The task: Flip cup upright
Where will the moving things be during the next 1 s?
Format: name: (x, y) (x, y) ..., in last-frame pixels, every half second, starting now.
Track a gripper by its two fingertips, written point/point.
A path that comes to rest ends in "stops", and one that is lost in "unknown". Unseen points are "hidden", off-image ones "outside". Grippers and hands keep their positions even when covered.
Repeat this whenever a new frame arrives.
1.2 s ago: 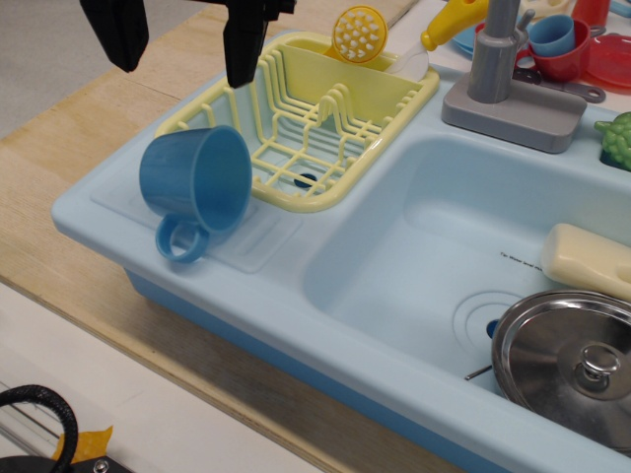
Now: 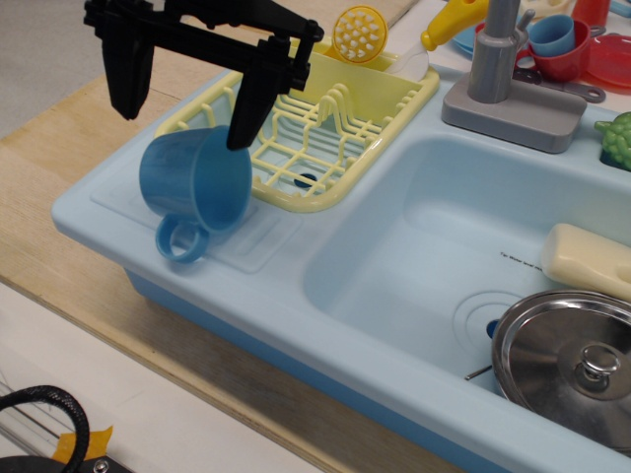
blue plastic cup: (195, 187) (205, 185) (223, 180)
black robot gripper: (130, 117)/(235, 148) (141, 149)/(225, 171) (158, 175)/(205, 183)

